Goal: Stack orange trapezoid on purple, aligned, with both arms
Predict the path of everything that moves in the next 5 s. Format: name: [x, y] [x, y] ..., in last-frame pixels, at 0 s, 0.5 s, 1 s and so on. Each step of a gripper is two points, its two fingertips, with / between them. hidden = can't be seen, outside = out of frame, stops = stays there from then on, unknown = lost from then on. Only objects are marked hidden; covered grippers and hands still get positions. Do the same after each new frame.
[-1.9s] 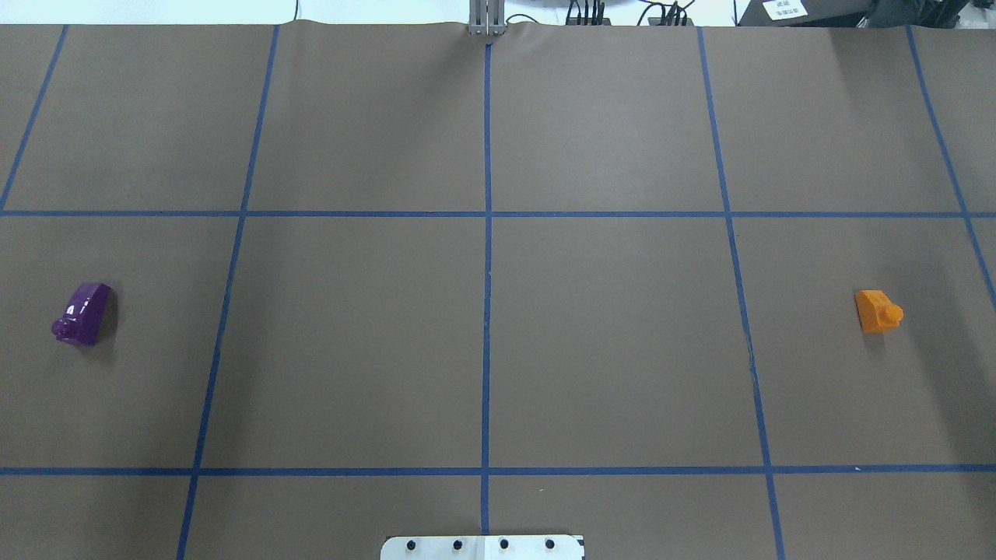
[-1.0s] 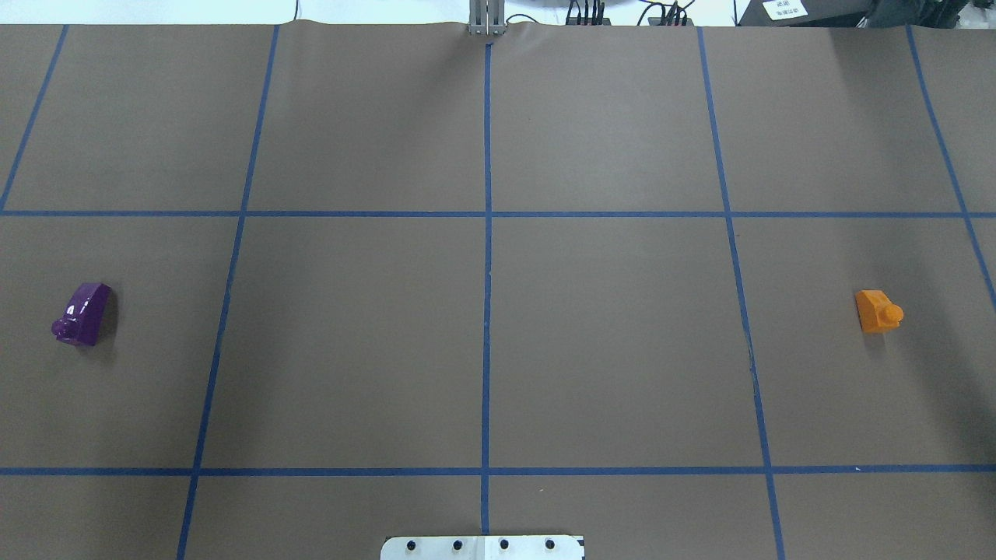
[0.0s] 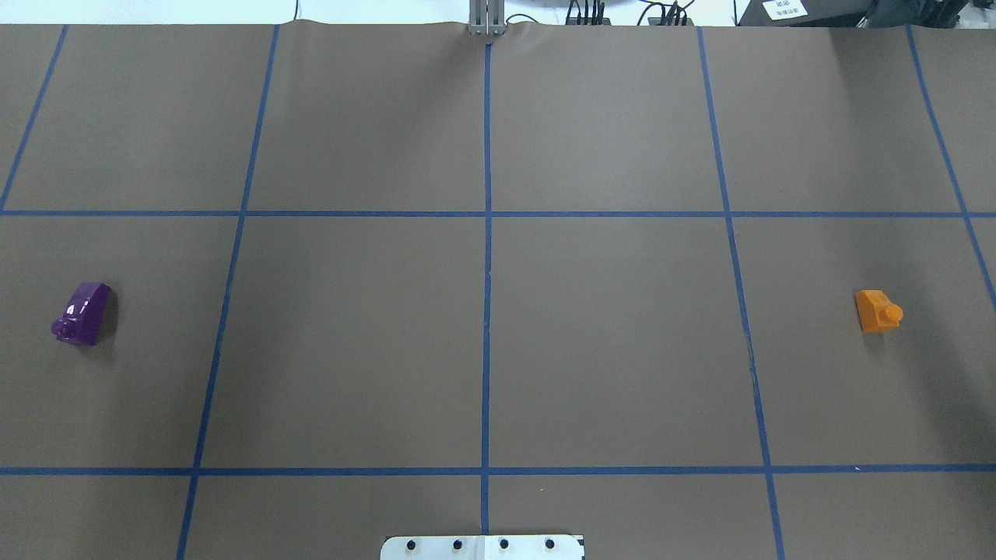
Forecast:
purple trapezoid block: [84, 314] [84, 314] [84, 314] [84, 314] [84, 314] [86, 314] [97, 310] [147, 286] [294, 279] [436, 303] [458, 309]
robot's left gripper: outside outside [12, 278]/[73, 287] [36, 297]/[93, 306] [52, 308]/[104, 317] [68, 314]/[98, 318] [78, 312]/[99, 315] [134, 286]/[155, 288] [289, 281]/[312, 282] [434, 303]/[457, 304] [470, 319]/[492, 320]

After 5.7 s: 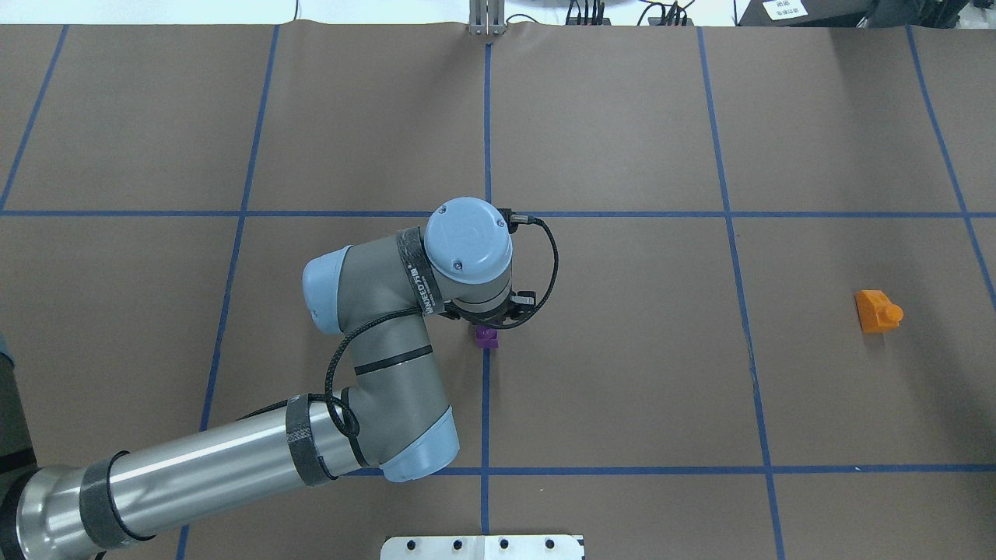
orange trapezoid block: [878, 311] [878, 311] [878, 311] [878, 311] [878, 311] [878, 311] [878, 311] [878, 311] [878, 311] [859, 297] [841, 283]
robot's left gripper: [478, 319]/[500, 319] [478, 319]/[500, 319] [477, 319]/[499, 319] [463, 312]/[514, 314] [408, 283]/[471, 295] [195, 208]/[256, 237] [31, 154]/[85, 191] [15, 151]/[69, 188] [15, 151]/[69, 189] [16, 152]/[70, 189] [2, 158]/[57, 194]
robot's right gripper: outside outside outside outside outside [913, 235]/[973, 231] [861, 288]/[917, 286] [871, 315]/[914, 312] [868, 320]/[901, 318] [862, 318]/[890, 315] [852, 308]/[872, 307]

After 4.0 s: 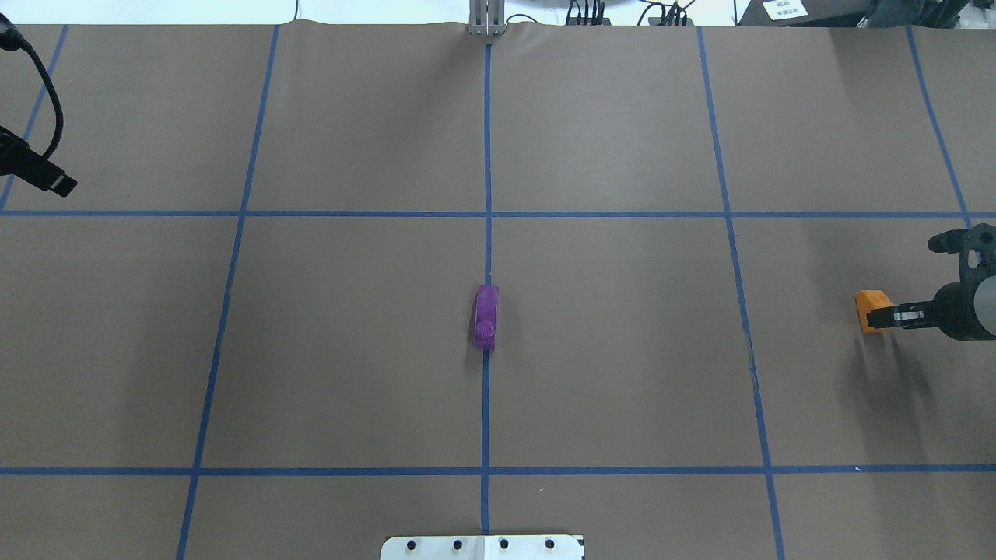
orange trapezoid block: [878, 311] [859, 297] [840, 282] [767, 272] [643, 264] [537, 282] [501, 297] [488, 310] stops
robot's left gripper: [15, 151]/[69, 189] [16, 152]/[70, 189] [0, 158]/[56, 194] outside outside outside outside stops
robot's right gripper: [867, 320]/[901, 318] [863, 318]/[890, 315] [851, 308]/[871, 306] [768, 258]/[789, 258] [626, 261]/[649, 262] [515, 285]/[538, 287] [477, 311]/[500, 314] [472, 317]/[495, 319] [475, 320]/[497, 322] stops

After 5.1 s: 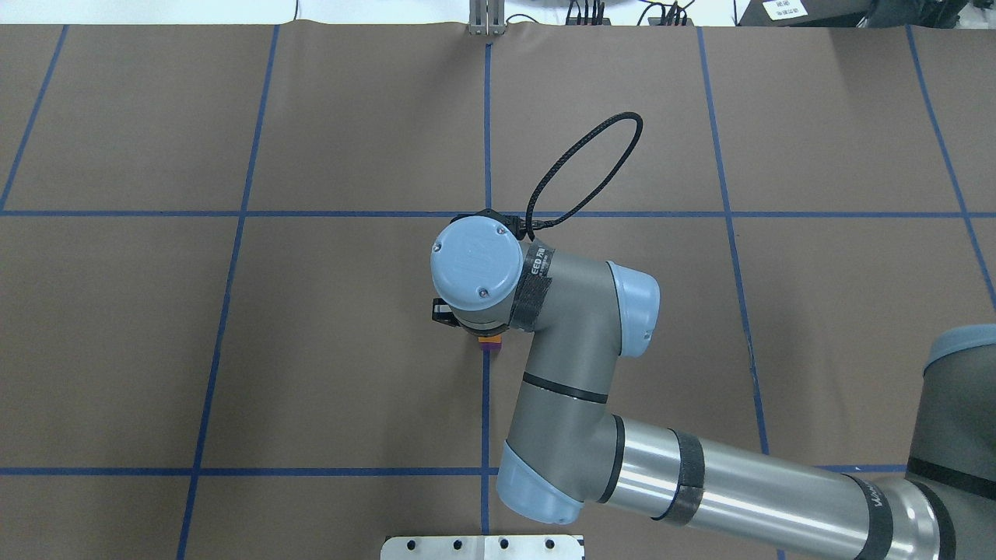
robot's right gripper: [477, 325]/[499, 326] [472, 327]/[494, 327] [467, 327]/[498, 327] [452, 317]/[513, 316] [506, 241]/[573, 241] [687, 150]/[753, 142] [919, 143]/[980, 122] outside outside outside outside

